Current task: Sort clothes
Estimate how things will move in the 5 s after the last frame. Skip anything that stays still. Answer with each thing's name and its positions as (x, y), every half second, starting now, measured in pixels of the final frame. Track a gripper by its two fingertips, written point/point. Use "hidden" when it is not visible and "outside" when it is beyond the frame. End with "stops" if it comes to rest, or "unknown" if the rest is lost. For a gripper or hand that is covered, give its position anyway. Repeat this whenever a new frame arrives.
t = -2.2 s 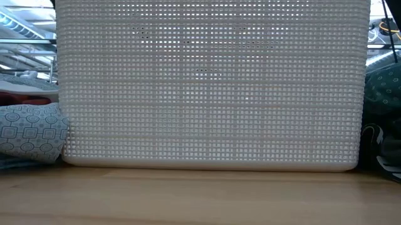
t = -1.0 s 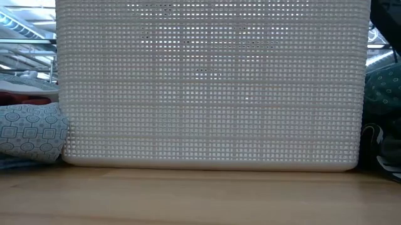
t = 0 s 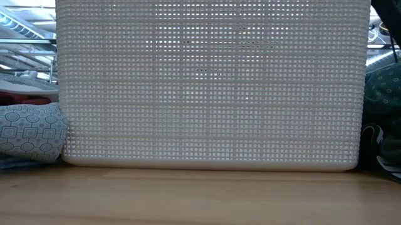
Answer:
dark red garment: (20, 101) (20, 101) (20, 101) (20, 101) (20, 101) (20, 101) (20, 102) (21, 99) (27, 89) (26, 80) (24, 70)
white garment: (34, 91) (34, 91) (34, 91) (34, 91) (34, 91) (34, 91) (37, 94) (45, 94) (50, 82) (50, 65) (47, 46)
left gripper: outside outside outside outside outside (39, 45)/(61, 55) (11, 74)/(36, 83) (16, 91)/(37, 93) (37, 68)/(45, 68) outside outside

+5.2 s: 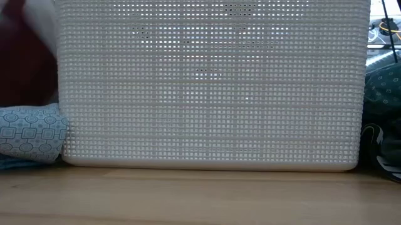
white garment: (46, 39) (46, 46) (47, 53) (48, 60) hidden hidden (56, 14) hidden hidden hidden hidden

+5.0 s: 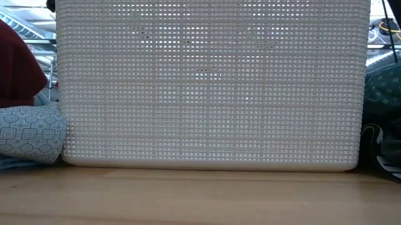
right gripper: outside outside outside outside outside (245, 42)/(264, 43) (241, 66)/(260, 67) (244, 77)/(259, 78) (246, 75)/(253, 75) (239, 57)/(245, 57) (235, 29)/(242, 29)

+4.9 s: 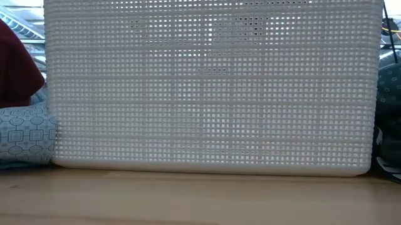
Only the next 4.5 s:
dark grey garment: (232, 53) (227, 41) (220, 32) (211, 49) (203, 68) (195, 86) (195, 101) (195, 114) (195, 116) (195, 117)
right gripper: (237, 36)/(243, 36) (231, 8)/(237, 8) outside outside outside (191, 42)/(199, 42) (208, 53)/(222, 53) (222, 60)/(243, 60) (222, 40)/(242, 43) (222, 26)/(241, 31)

